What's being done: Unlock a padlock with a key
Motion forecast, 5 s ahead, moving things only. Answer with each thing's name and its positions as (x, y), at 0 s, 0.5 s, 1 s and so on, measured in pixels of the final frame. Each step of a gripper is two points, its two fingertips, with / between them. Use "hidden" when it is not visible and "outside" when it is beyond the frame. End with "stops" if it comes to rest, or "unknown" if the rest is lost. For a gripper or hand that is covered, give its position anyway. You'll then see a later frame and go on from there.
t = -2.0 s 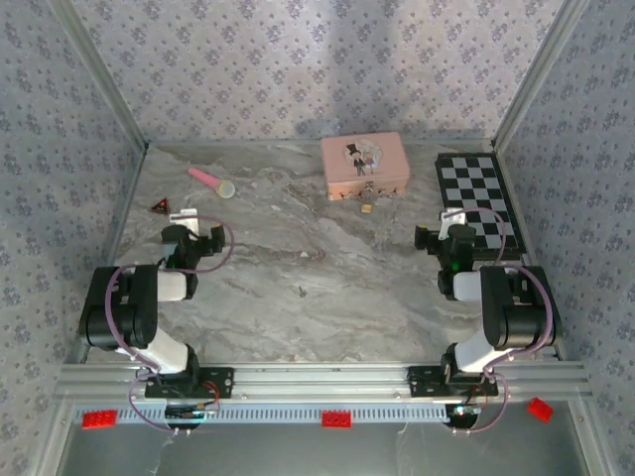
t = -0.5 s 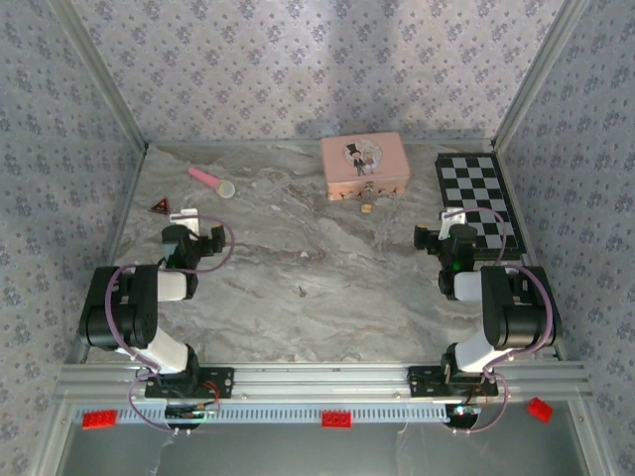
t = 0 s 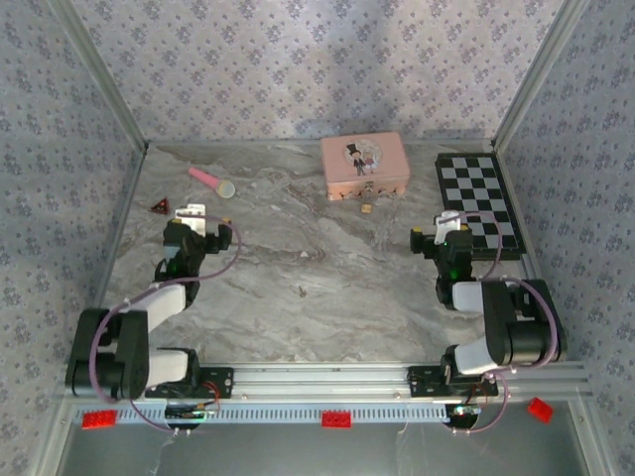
robot's left gripper: (185, 217)/(221, 217) (155, 222)/(192, 207) (168, 273)/(195, 250) (198, 267)/(228, 256) stops
robot's right gripper: (421, 229)/(456, 227) (414, 203)/(453, 200) (418, 227)/(449, 240) (345, 271)/(378, 272) (302, 278)/(328, 278) (299, 285)/(316, 285) (299, 288)/(311, 288) (301, 289)/(310, 289) stops

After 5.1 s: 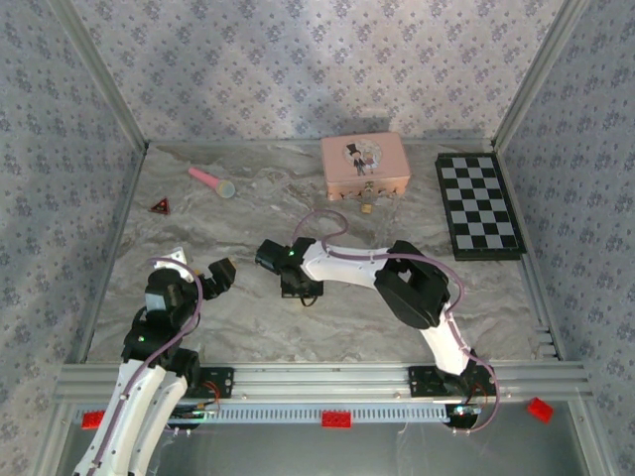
robot's left gripper: (194, 270)/(224, 259) (195, 271)/(225, 259) (195, 271)/(225, 259) (195, 270)/(225, 259) (195, 270)/(225, 259) (200, 270)/(229, 259) (238, 265)/(261, 259) (271, 255)/(291, 271) (296, 248)/(311, 270) (305, 250)/(311, 261) (307, 254)/(307, 255)
robot's right gripper: (306, 289)/(307, 289) (307, 289)/(310, 289) (303, 291)/(311, 291) (304, 292)/(311, 292) (307, 293)/(309, 293) (319, 286)/(319, 286) (311, 257)/(311, 257) (311, 245)/(311, 245) stops

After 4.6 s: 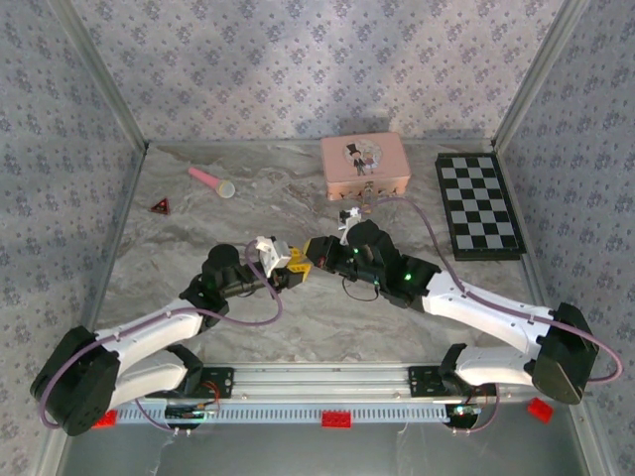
small metal key: hidden hidden hidden (315, 254) hidden hidden hidden hidden hidden hidden (328, 277)
robot's left gripper: (305, 251)/(310, 260) (306, 254)/(307, 255) (298, 246)/(299, 247) (315, 262)/(315, 263) (321, 275)/(321, 276) (314, 283)/(314, 283) (315, 289)/(315, 290) (316, 292)/(316, 293) (314, 291)/(314, 292) (314, 285)/(315, 287) (305, 260)/(312, 275)
robot's right gripper: (308, 246)/(308, 246) (310, 244)/(310, 244) (312, 242)/(322, 243) (336, 279)/(353, 260) (341, 291)/(355, 272) (334, 292)/(341, 278) (330, 295)/(333, 287) (328, 291)/(330, 287) (329, 289)/(329, 289) (330, 286)/(330, 286) (333, 275)/(333, 274)

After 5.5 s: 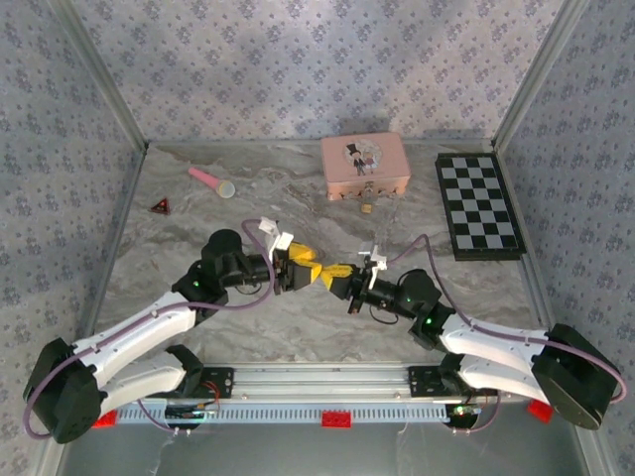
small metal key: (320, 268) (323, 263) (324, 261) (323, 263) (320, 268) (316, 275) (314, 275) (313, 275) (316, 270) (329, 258) (349, 246)
robot's left gripper: (314, 250)/(320, 261) (319, 249)/(323, 258) (321, 252)/(322, 255) (320, 254)/(320, 254) (312, 258)/(312, 259) (313, 270)/(314, 271) (311, 269)/(311, 270) (309, 267)/(310, 267) (310, 268)/(311, 269) (309, 266)/(311, 269) (275, 235)/(293, 242)
robot's right gripper: (324, 270)/(324, 270) (329, 260)/(329, 259) (329, 258)/(329, 258) (328, 260)/(329, 258) (323, 273)/(330, 262) (314, 280)/(318, 269) (314, 279)/(316, 273) (313, 279)/(315, 272) (313, 276)/(314, 273) (314, 274)/(314, 274) (362, 243)/(362, 243)

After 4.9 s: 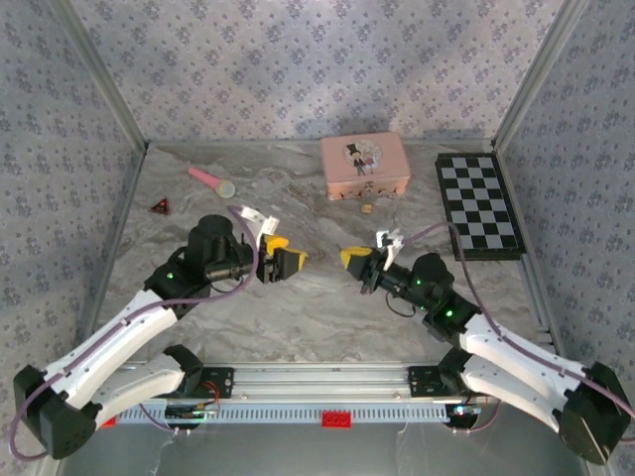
small metal key: (338, 249) (384, 237) (400, 238) (403, 240) (405, 239) (405, 241) (404, 241) (397, 243) (373, 255) (348, 266) (335, 272)
pink toy suitcase: (365, 166) (365, 166) (365, 166) (365, 166) (365, 166) (366, 165) (363, 166) (342, 177) (320, 194) (298, 211) (289, 221)
robot's left gripper: (285, 238)/(301, 250) (302, 235)/(318, 235) (352, 202)/(369, 202) (362, 200)/(378, 201) (366, 198)/(384, 200) (370, 201)/(381, 202) (372, 201)/(376, 201) (340, 212)/(344, 212) (302, 229)/(305, 229) (301, 254)/(304, 254) (306, 265)/(309, 264)
robot's right gripper: (346, 251)/(346, 250) (390, 241)/(390, 241) (405, 239)/(406, 240) (406, 248)/(406, 248) (409, 246)/(409, 246) (409, 248)/(409, 248) (409, 249)/(409, 249) (402, 251)/(403, 251) (367, 249)/(367, 249) (346, 264)/(346, 264) (341, 281)/(341, 281)

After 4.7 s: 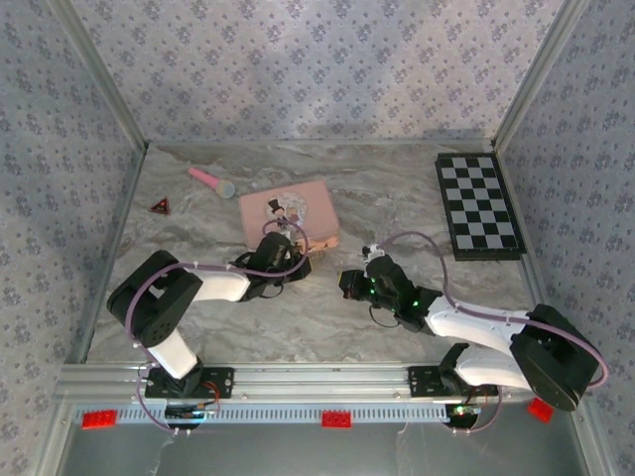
small metal key: (338, 271) (333, 274) (328, 279) (323, 285) (319, 286) (315, 286) (312, 286) (311, 285) (312, 283) stops
robot's right gripper: (343, 276)/(343, 276) (341, 281)/(341, 281) (336, 284)/(336, 284) (327, 291)/(327, 291) (322, 291)/(322, 291) (319, 288)/(319, 289) (316, 290)/(316, 290) (316, 287)/(316, 288) stops

